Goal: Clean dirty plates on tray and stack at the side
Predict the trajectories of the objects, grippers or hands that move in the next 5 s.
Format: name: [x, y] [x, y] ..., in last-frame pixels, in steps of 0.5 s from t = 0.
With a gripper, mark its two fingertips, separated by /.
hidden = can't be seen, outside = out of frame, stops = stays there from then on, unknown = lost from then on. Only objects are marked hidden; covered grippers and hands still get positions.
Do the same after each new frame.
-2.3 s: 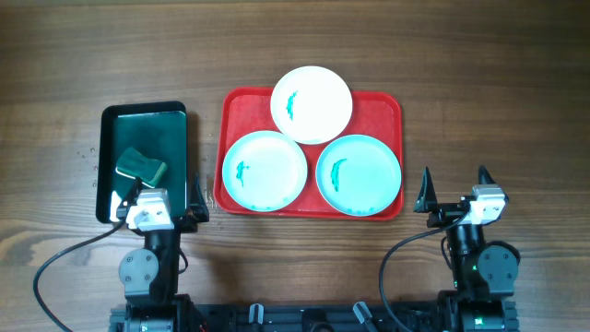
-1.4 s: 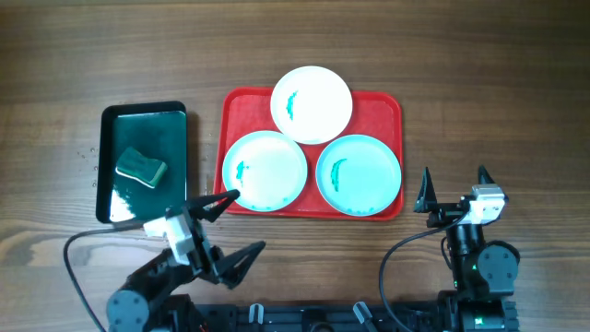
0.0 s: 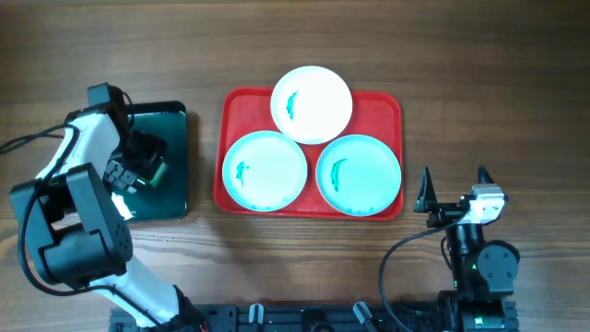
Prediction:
green sponge: [143, 168] [143, 166] [143, 164] [142, 162] [145, 161] [144, 162] [145, 167] [146, 157] [144, 166] [213, 177] [269, 186]
robot's left gripper: [144, 189]/[163, 163] [133, 179]/[157, 145] [128, 181]/[150, 152] [129, 183]/[153, 150] [144, 182]/[167, 149] [138, 180]/[158, 153] [149, 171]/[149, 171] [147, 156]/[147, 156] [145, 169]/[145, 169] [262, 161]/[262, 161] [244, 174]/[283, 158]

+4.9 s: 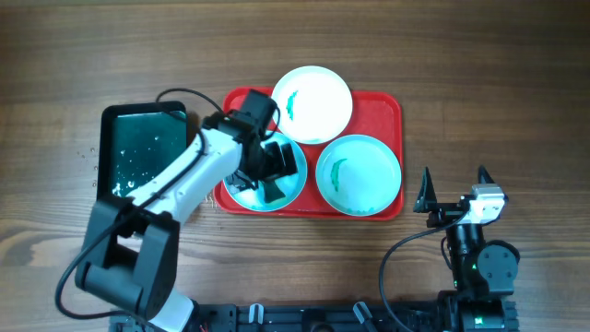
green sponge: [269, 186] [269, 185] [270, 186] [270, 186] [270, 186] [270, 186] [270, 186] [269, 185] [263, 169] stops
robot's left gripper: [254, 186]/[294, 173] [254, 175]/[279, 165] [256, 182]/[281, 173] [254, 185]/[280, 175] [254, 185]/[280, 175] [254, 185]/[280, 175] [260, 185]/[274, 179] [267, 185]/[271, 183] [267, 164]/[271, 162] [262, 168]/[275, 162] [245, 176]/[245, 175]
robot's right gripper: [427, 168]/[480, 167] [427, 168]/[480, 167] [408, 173]/[444, 169] [402, 155]/[426, 172] [312, 139]/[335, 137] [302, 151]/[313, 148] [303, 162]/[303, 162] stops

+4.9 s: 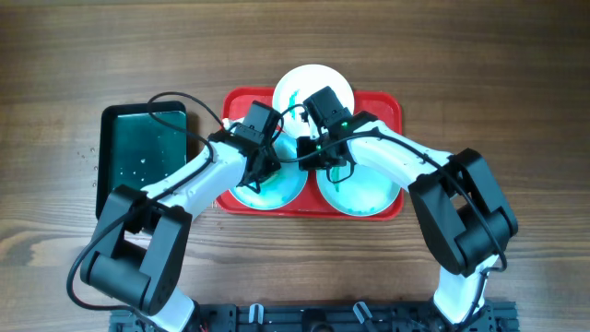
green sponge: [266, 172] [253, 168] [239, 163] [192, 162] [159, 174] [140, 181] [140, 181] [140, 181] [141, 180] [143, 179] [155, 173]
light blue plate: [266, 171] [265, 170] [264, 170] [264, 164] [271, 130] [282, 113] [345, 119] [449, 122] stops
white plate: [313, 103] [313, 103] [313, 103] [313, 103] [313, 103] [313, 103] [313, 103] [313, 103] [311, 104] [293, 115] [262, 145]
robot's left gripper: [260, 171]/[261, 170] [258, 162]/[258, 162] [231, 167]/[231, 167] [175, 159]/[175, 159] [133, 179]/[133, 179] [133, 180]/[134, 180] [134, 180]/[134, 180] [134, 180]/[134, 179] [135, 178]/[135, 178] [135, 177]/[135, 177] [147, 171]/[147, 170]
robot's right gripper: [304, 163]/[304, 163] [303, 164]/[303, 164] [301, 164]/[302, 164] [301, 148]/[301, 148] [312, 112]/[312, 111] [300, 97]/[301, 97] [437, 102]/[438, 103] [467, 120]/[483, 133] [334, 106]/[369, 106] [320, 130]/[324, 130] [290, 129]/[306, 125]

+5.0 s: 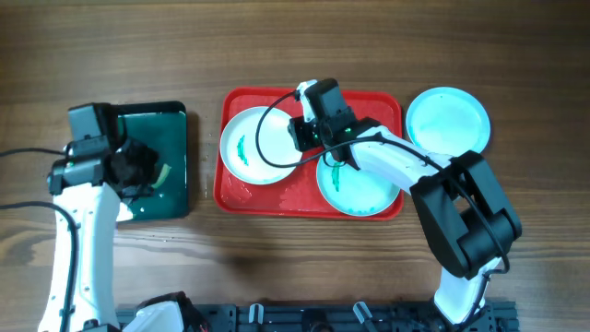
green sponge: [155, 173] [185, 169] [221, 160] [253, 159] [268, 161] [271, 161] [221, 154] [176, 161] [149, 172] stops
white plate: [262, 145] [262, 145] [260, 150] [266, 156] [266, 161] [266, 163] [265, 159] [277, 137] [296, 116] [463, 98] [448, 125]
robot's left gripper: [147, 171]/[147, 170] [180, 162]/[180, 162] [211, 157]/[212, 157] [262, 156]/[262, 156] [266, 160]/[266, 160] [268, 155]/[268, 155] [222, 158]/[222, 158] [141, 168]/[141, 168] stops
robot's right gripper: [290, 129]/[306, 125] [296, 133]/[304, 130] [298, 147]/[298, 147] [301, 155]/[301, 155] [304, 158]/[304, 158] [304, 159]/[304, 159] [304, 158]/[304, 158] [298, 99]/[298, 98] [316, 100]/[316, 100] [504, 121]/[504, 121] [413, 143]/[433, 154]

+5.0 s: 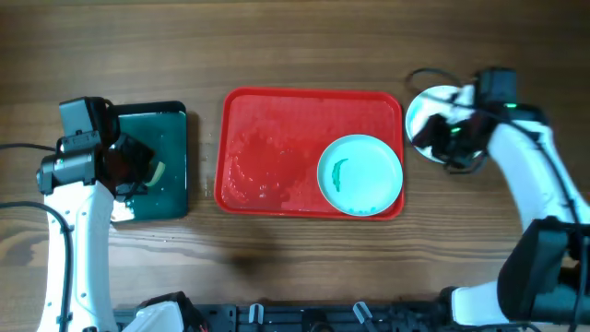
green sponge: [149, 171] [151, 170] [151, 170] [250, 174] [292, 170] [296, 163] [248, 154] [176, 152] [140, 160] stops
mint green plate: [359, 175] [353, 172] [340, 165] [305, 170] [292, 169] [294, 166] [289, 163] [307, 149] [325, 140] [325, 142] [311, 138]
robot's left gripper: [143, 168]/[143, 168] [143, 167]/[144, 167] [145, 167]/[145, 167] [257, 161]/[257, 160] [278, 174]/[278, 174] [308, 160]/[308, 160] [247, 159]/[247, 159] [135, 155]/[135, 155] stops
robot's right gripper: [413, 143]/[433, 154] [389, 182]/[401, 185] [377, 162]/[382, 163] [330, 173]/[330, 173] [333, 176]/[333, 176] [334, 174]/[334, 174] [331, 174]/[331, 174] [329, 100]/[330, 100] [328, 90]/[339, 83] [355, 130]/[375, 131] [347, 136]/[347, 136]

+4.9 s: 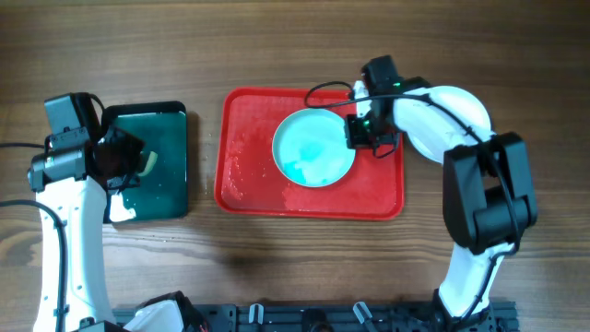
green sponge: [142, 160] [142, 160] [144, 160] [144, 160] [142, 161] [140, 172] [139, 180] stops
mint green plate: [314, 148] [296, 101] [303, 122] [407, 124] [449, 125] stops
robot's left gripper: [135, 159]/[135, 159] [136, 159]/[136, 159] [137, 159]/[137, 159] [137, 159]/[137, 159] [135, 150]/[135, 150] [134, 165]/[148, 143] [159, 152]/[198, 139] [164, 152]/[201, 137] stops
robot's right gripper: [352, 145]/[353, 145] [319, 91]/[319, 91] [337, 102]/[338, 101] [488, 125]/[489, 126] [406, 113]/[425, 122] [323, 147]/[348, 145] [399, 188]/[448, 191] [403, 186]/[451, 191] [414, 170]/[458, 163] [406, 174]/[454, 165] [405, 175]/[455, 164]

